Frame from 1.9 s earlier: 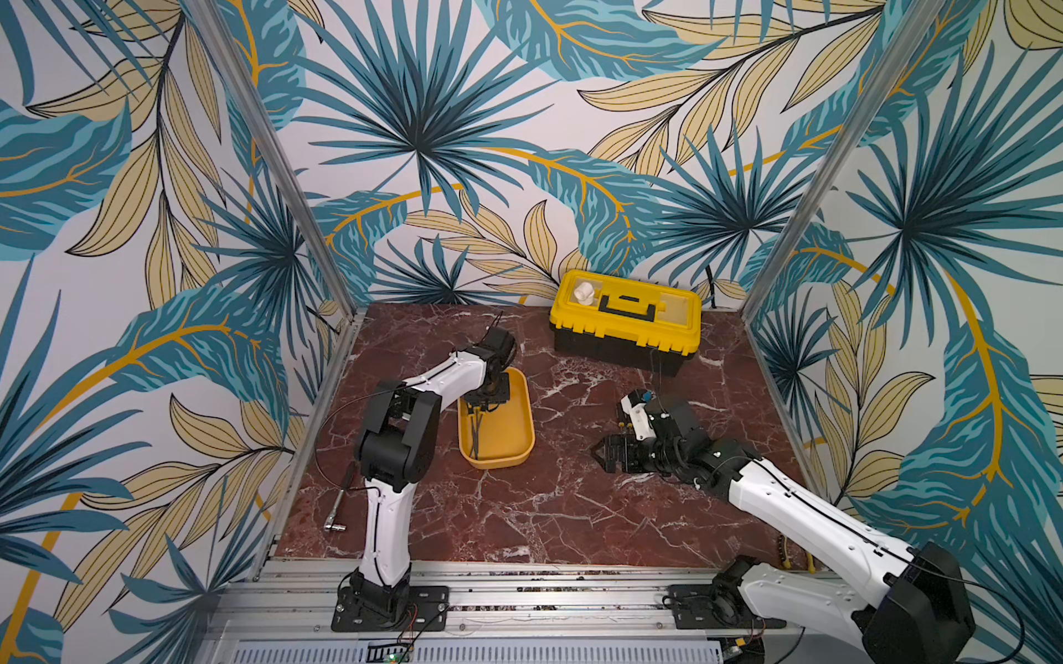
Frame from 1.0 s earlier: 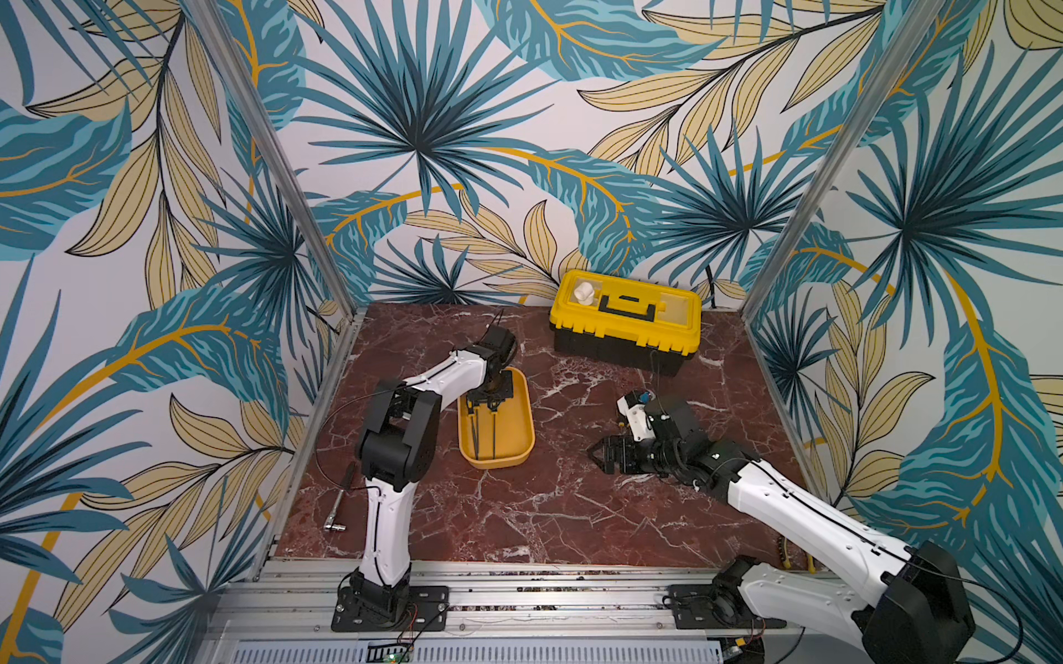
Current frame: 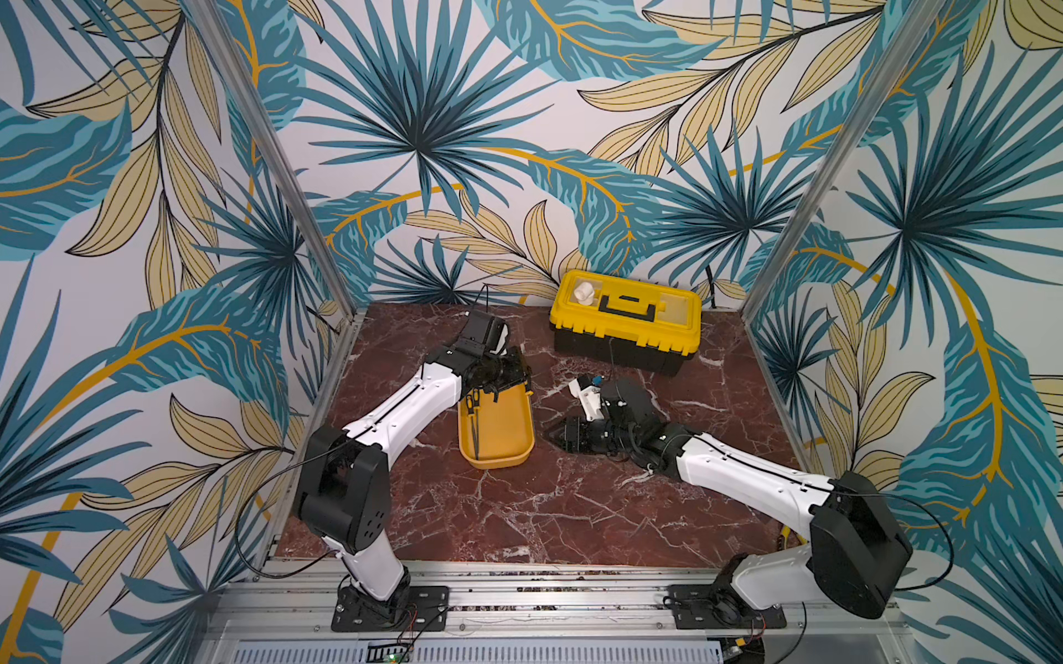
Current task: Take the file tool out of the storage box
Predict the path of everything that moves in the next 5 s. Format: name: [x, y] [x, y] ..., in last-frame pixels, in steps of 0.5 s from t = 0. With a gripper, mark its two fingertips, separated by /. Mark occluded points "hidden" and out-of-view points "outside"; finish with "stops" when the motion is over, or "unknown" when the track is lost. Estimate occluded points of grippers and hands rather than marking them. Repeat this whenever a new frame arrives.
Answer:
file with black and yellow handle: [530, 403] [536, 405] [536, 405] [536, 405] [536, 405] [558, 403] [591, 415] [605, 425] stops
left gripper: [527, 382]/[530, 377] [531, 383]/[536, 378] [531, 383]/[536, 378] [532, 384]/[537, 378] [533, 385]/[539, 373] [534, 379]/[534, 355] [526, 380]/[524, 351] [521, 387]/[519, 358] stops
right gripper: [543, 432]/[560, 450] [538, 430]/[553, 447] [538, 428]/[548, 442] [538, 428]/[543, 436] [537, 430]/[542, 435] [560, 432]/[563, 441] [586, 444]/[591, 453] [597, 452]/[602, 460] stops

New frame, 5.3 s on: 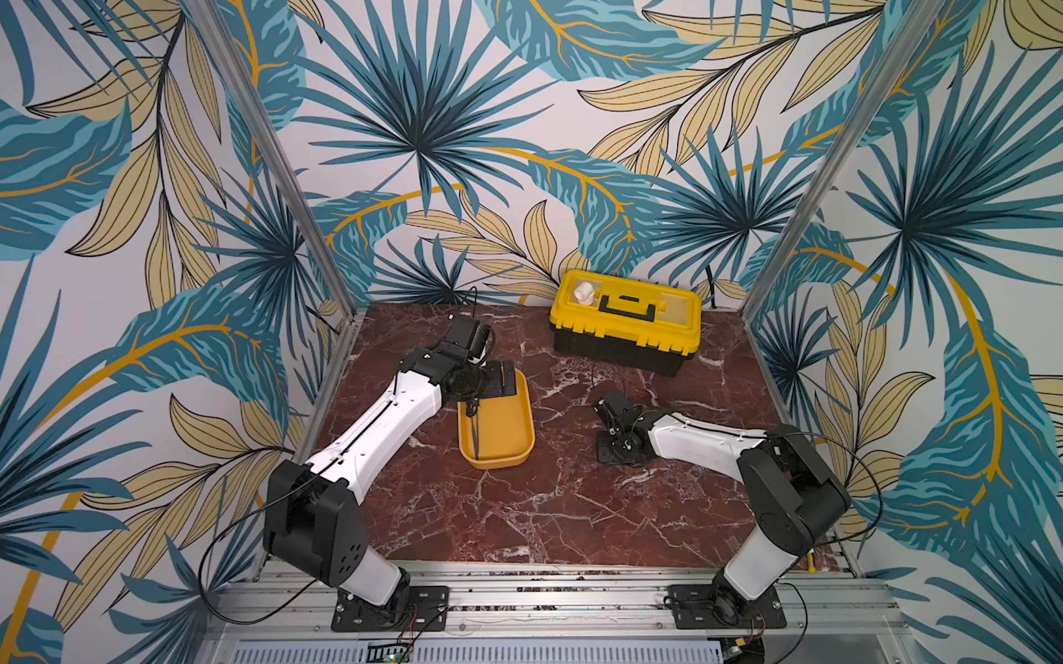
file with black and yellow handle: [475, 427] [475, 427] [475, 427] [475, 427] [475, 426] [477, 425] [493, 418] [509, 411] [528, 409] stops
left gripper: [515, 395]/[513, 364] [515, 397]/[513, 369] [508, 400]/[511, 379] [491, 401]/[505, 392] [478, 403]/[493, 400] [477, 403]/[486, 402] [489, 397]/[496, 396] [506, 390]/[512, 387] [526, 389]/[532, 383] stops
right gripper: [596, 450]/[608, 463] [590, 433]/[596, 453] [579, 440]/[594, 460] [576, 443]/[597, 465] [576, 444]/[600, 467] [577, 447]/[600, 468] [578, 445]/[600, 467] [570, 442]/[592, 463] [551, 439]/[572, 458] [539, 438]/[557, 455] [535, 440]/[549, 452]

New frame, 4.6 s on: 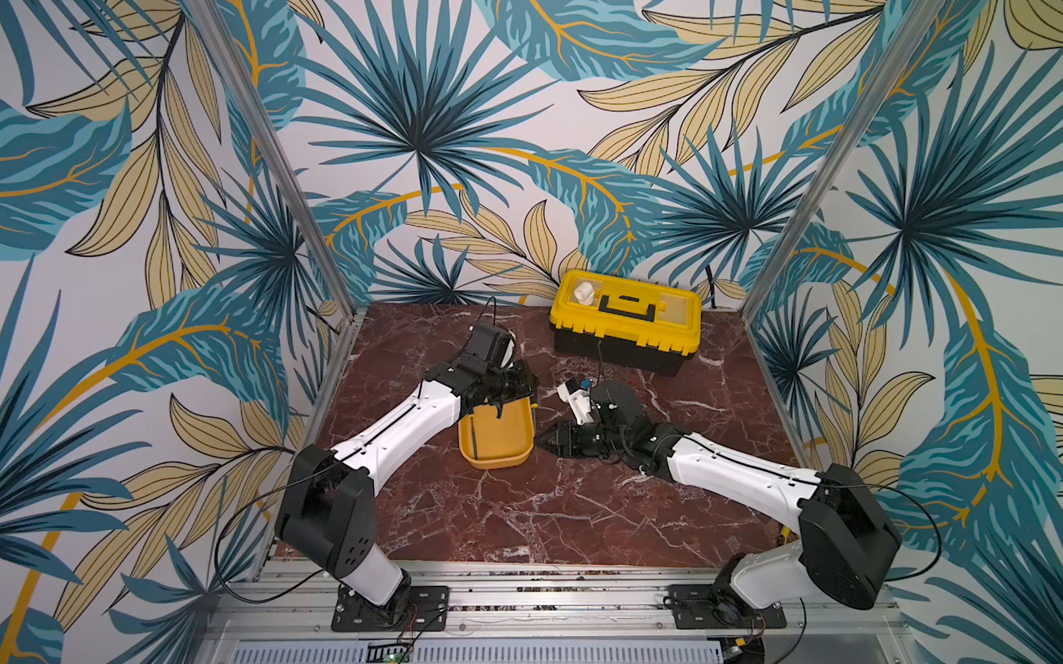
file with black and yellow handle: [535, 413] [536, 413] [540, 413] [560, 415] [584, 422] [592, 427] stops
left gripper: [531, 392]/[536, 385] [533, 392]/[538, 385] [537, 391]/[539, 376] [536, 392]/[534, 366] [525, 399]/[524, 371] [520, 405]/[520, 375] [519, 405]/[519, 375] [516, 409]/[517, 382] [513, 412]/[517, 391] [497, 412]/[512, 403] [481, 411]/[497, 405]
right gripper: [536, 438]/[555, 455] [534, 440]/[547, 452] [538, 442]/[547, 451] [558, 448]/[564, 456] [581, 455]/[586, 463] [588, 455]/[593, 463] [591, 455]/[596, 463] [591, 455]/[596, 463] [590, 453]/[597, 464] [590, 437]/[598, 455] [583, 437]/[596, 457]

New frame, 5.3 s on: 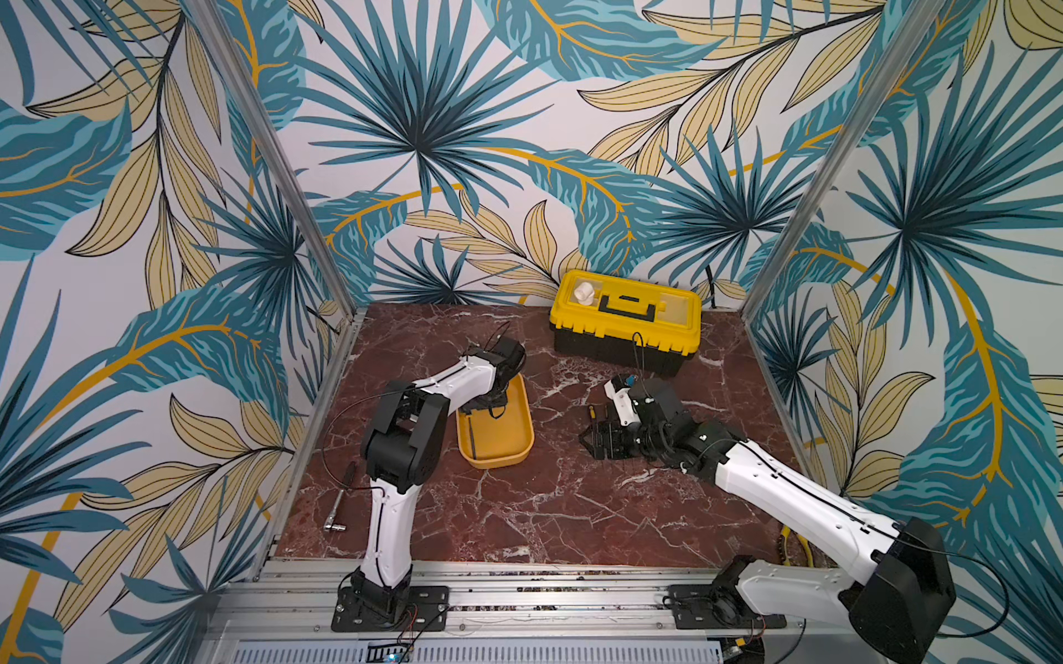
file with black and yellow handle: [470, 427] [475, 426] [493, 424] [499, 422] [517, 412] [530, 407] [531, 408] [531, 410] [531, 411] [541, 408] [555, 409]
left gripper: [472, 410]/[488, 407] [474, 407]/[482, 406] [489, 404]/[496, 402] [494, 401]/[501, 399] [514, 391]/[520, 386] [526, 383]/[531, 377] [528, 385]/[533, 379] [528, 389]/[533, 382] [528, 390]/[533, 383] [534, 386]/[535, 369] [536, 387]/[533, 360]
right gripper: [580, 437]/[595, 458] [583, 444]/[598, 464] [584, 445]/[599, 466] [581, 445]/[597, 465] [561, 437]/[583, 456] [550, 431]/[572, 449] [540, 431]/[560, 448] [535, 435]/[551, 449] [532, 438]/[543, 447] [541, 437]/[549, 447] [554, 440]/[561, 450]

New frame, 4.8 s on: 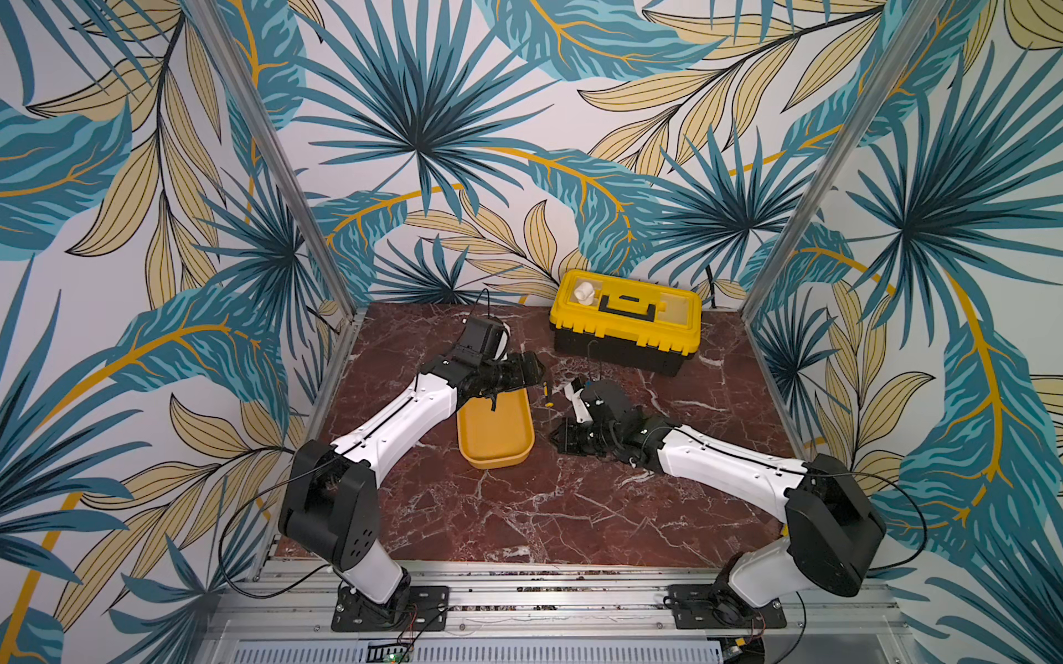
file with black and yellow handle: [550, 405] [563, 415] [577, 424] [584, 426] stops
left gripper: [540, 382]/[536, 355] [529, 396]/[527, 368] [519, 410]/[518, 380] [515, 416]/[515, 384] [514, 417]/[514, 385] [513, 417]/[513, 384] [510, 417]/[510, 384] [506, 418]/[504, 385] [493, 414]/[491, 380] [470, 417]/[468, 382] [454, 430]/[453, 399]
right gripper: [550, 437]/[556, 447] [561, 445]/[567, 455] [571, 453]/[577, 462] [574, 452]/[581, 460] [573, 452]/[581, 461] [571, 449]/[581, 461] [574, 437]/[584, 455] [581, 419]/[587, 445] [615, 410]/[617, 439] [660, 404]/[659, 430] [671, 401]/[668, 420]

